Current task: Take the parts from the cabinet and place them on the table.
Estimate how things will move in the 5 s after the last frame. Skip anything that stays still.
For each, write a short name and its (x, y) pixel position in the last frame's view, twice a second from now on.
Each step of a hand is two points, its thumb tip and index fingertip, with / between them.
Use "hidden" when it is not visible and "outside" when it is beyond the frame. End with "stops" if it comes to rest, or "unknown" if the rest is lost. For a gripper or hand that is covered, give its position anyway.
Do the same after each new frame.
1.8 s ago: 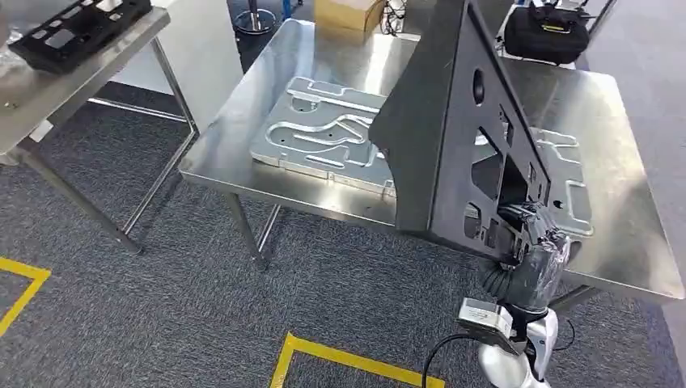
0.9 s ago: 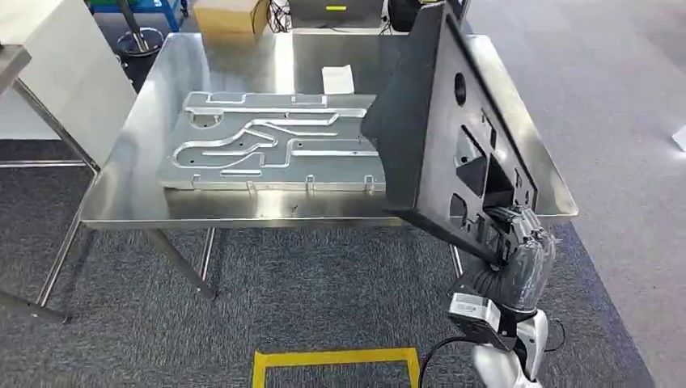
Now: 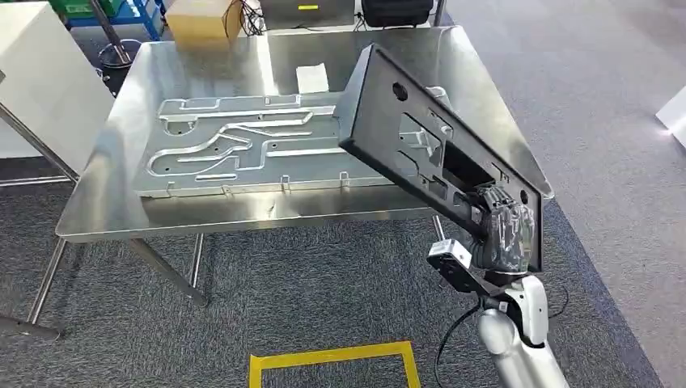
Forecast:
black plastic license plate holder: (439, 155) (403, 134) (366, 139) (334, 172) (333, 147) (331, 137) (331, 144) (332, 154) (334, 160) (336, 170) (332, 179)
right robot hand: (458, 214)/(468, 191) (418, 169)/(420, 145) (377, 157)/(373, 135) (344, 187)/(339, 168) (349, 168)/(343, 147) (352, 160)/(346, 138) (353, 167)/(346, 145) (353, 177)/(346, 156) (354, 182)/(348, 160) (354, 191)/(348, 170) (350, 199)/(344, 178)

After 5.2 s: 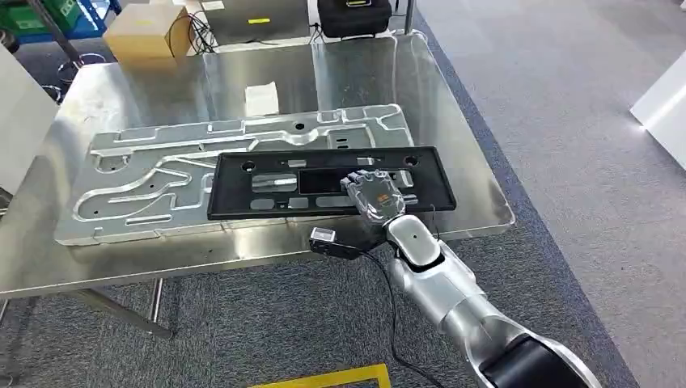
black plastic license plate holder: (330, 182) (340, 178) (334, 173) (292, 185) (251, 211) (257, 208) (279, 198) (292, 207) (289, 205) (277, 211) (275, 211)
right robot hand: (348, 203)/(342, 181) (357, 198)/(351, 176) (349, 192)/(343, 170) (310, 198)/(301, 176) (276, 218)/(265, 196) (282, 217)/(273, 195) (303, 211)/(293, 189) (312, 221)/(303, 198) (308, 217)/(300, 195) (298, 223)/(289, 201) (297, 223)/(289, 201)

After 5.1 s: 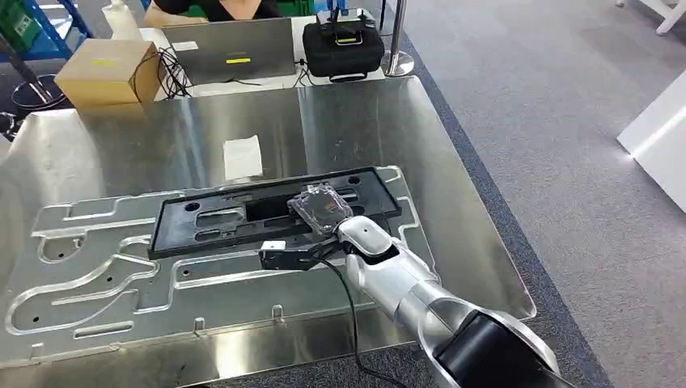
black plastic license plate holder: (274, 211) (284, 218) (284, 218) (284, 218) (287, 218) (289, 217) (292, 202) (305, 179) (313, 153) (321, 126) (318, 101)
right robot hand: (297, 223)/(288, 201) (292, 229)/(290, 188) (297, 228)/(300, 188) (301, 225)/(305, 184) (328, 195)/(348, 121) (320, 168)/(321, 105) (295, 216)/(287, 149) (300, 242)/(292, 177) (301, 246)/(296, 184) (300, 251)/(295, 191) (301, 253)/(295, 195)

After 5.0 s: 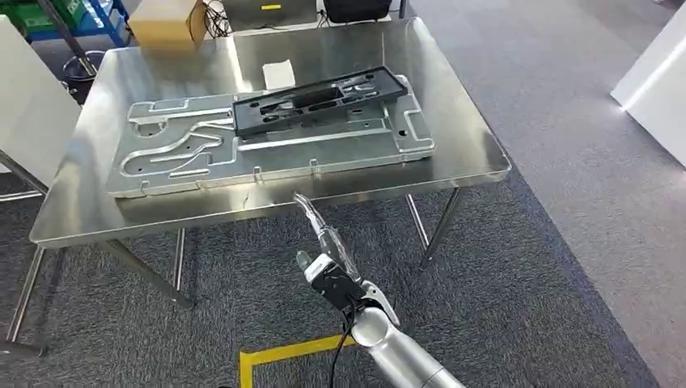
black plastic license plate holder: (318, 101) (321, 79) (320, 63) (337, 44) (367, 38) (421, 38) (482, 44) (550, 60) (619, 84) (665, 105) (683, 118)
right robot hand: (301, 253)/(295, 195) (334, 288)/(334, 244) (374, 329)/(382, 300) outside outside outside outside outside outside outside outside

